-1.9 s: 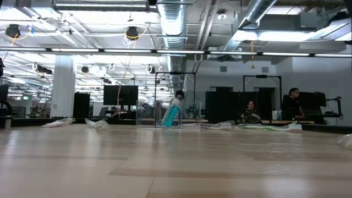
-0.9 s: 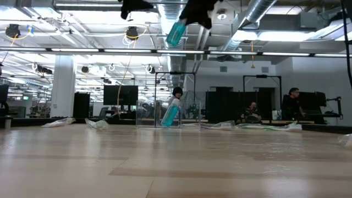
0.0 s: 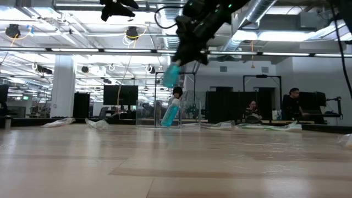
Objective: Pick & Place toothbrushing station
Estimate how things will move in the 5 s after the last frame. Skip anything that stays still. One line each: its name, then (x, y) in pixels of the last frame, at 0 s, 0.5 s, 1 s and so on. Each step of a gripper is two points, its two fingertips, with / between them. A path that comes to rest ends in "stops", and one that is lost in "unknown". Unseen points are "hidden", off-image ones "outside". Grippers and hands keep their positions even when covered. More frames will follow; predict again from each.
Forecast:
blue mouthwash bottle: (172, 74) (171, 76) (169, 79) (168, 82) (169, 83) (171, 85) (168, 96) (172, 98) (176, 101) (178, 104) (181, 107)
clear plastic organizer: (168, 114) (168, 114) (168, 114) (168, 114) (168, 114) (168, 114) (167, 114) (168, 114) (170, 114) (173, 114) (177, 114)
robot's right gripper: (173, 63)/(175, 66) (170, 70)/(172, 73) (173, 72)/(175, 75) (170, 68)/(172, 72) (171, 70)/(173, 74) (173, 73)/(175, 76) (170, 84)/(173, 87) (174, 87)/(177, 90) (176, 90)/(179, 93) (178, 94)/(182, 96) (181, 96)/(184, 97)

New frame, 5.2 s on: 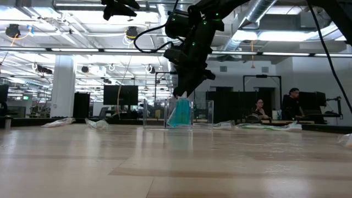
blue mouthwash bottle: (183, 108) (182, 108) (176, 110) stops
robot's left gripper: (137, 15)/(140, 9) (137, 15)/(140, 8) (137, 15)/(140, 8) (137, 15)/(140, 8) (137, 15)/(140, 8) (137, 15)/(140, 8) (136, 22)/(138, 16) (140, 60)/(141, 56) (153, 81)/(153, 81) (159, 97)/(159, 97) (139, 105)/(139, 105)
robot's right gripper: (180, 96)/(184, 97) (180, 96)/(183, 97) (173, 102)/(177, 104) (172, 103)/(177, 105) (164, 92)/(173, 97) (160, 82)/(170, 88) (168, 61)/(175, 66) (176, 35)/(182, 40) (200, 34)/(205, 37) (201, 36)/(206, 39) (202, 37)/(206, 40)

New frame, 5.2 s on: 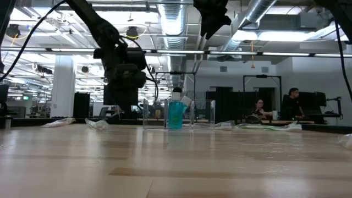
blue mouthwash bottle: (180, 112) (183, 112) (185, 112) (186, 112) stops
blue mouthwash bottle: (175, 111) (178, 111) (180, 111) (182, 111) stops
clear plastic organizer: (179, 114) (181, 114) (184, 114) (185, 114) stops
robot's left gripper: (130, 113)/(130, 113) (143, 111)/(143, 111) (150, 107)/(150, 107) (151, 106)/(151, 106) stops
robot's right gripper: (202, 37)/(206, 40) (201, 36)/(205, 39) (203, 44)/(205, 46) (200, 67)/(200, 67) (193, 79)/(193, 79) (193, 84)/(193, 84) (195, 86)/(195, 86) (198, 94)/(198, 94) (198, 97)/(198, 97) (196, 97)/(196, 97) (194, 95)/(194, 95)

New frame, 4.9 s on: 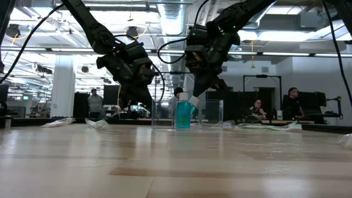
robot's right gripper: (194, 96)/(194, 96) (193, 95)/(193, 95) (191, 98)/(191, 98) (188, 86)/(188, 86) (193, 88)/(193, 88) (195, 94)/(195, 94) (195, 94)/(195, 94) (195, 96)/(195, 96) (192, 98)/(192, 98) (184, 95)/(184, 95) (177, 95)/(177, 95)

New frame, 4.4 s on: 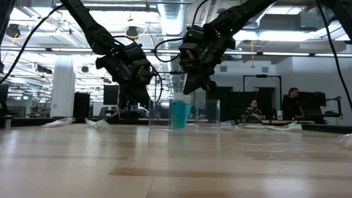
robot's left gripper: (152, 105)/(152, 105) (153, 105)/(153, 105) (153, 105)/(153, 105) (154, 103)/(154, 103) (151, 81)/(151, 81) (151, 26)/(151, 15) (142, 2)/outside (125, 66)/(121, 65) (117, 89)/(107, 86) (114, 111)/(104, 110) (111, 119)/(100, 119)
robot's right gripper: (186, 96)/(186, 96) (180, 96)/(180, 96) (176, 87)/(176, 87) (165, 57)/(165, 59) (170, 22)/(171, 27) (188, 9)/(188, 14) outside outside outside outside outside

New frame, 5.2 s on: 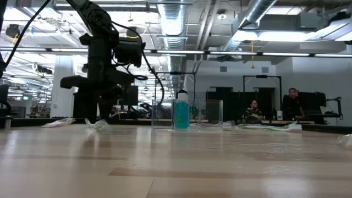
plastic-wrapped toothbrush: (97, 124) (85, 121) (99, 96) (156, 49) (170, 74) (169, 85) (166, 93) (166, 95) (171, 94) (174, 93) (174, 93)
robot's left gripper: (105, 123)/(94, 124) (101, 127)/(101, 127) (117, 88)/(117, 88) (155, 27)/(155, 27) (170, 50)/(170, 50) (173, 64)/(173, 64) (169, 72)/(169, 72) (170, 67)/(172, 62) (170, 62)/(173, 48) (141, 56)/(146, 47) (77, 89)/(89, 86)

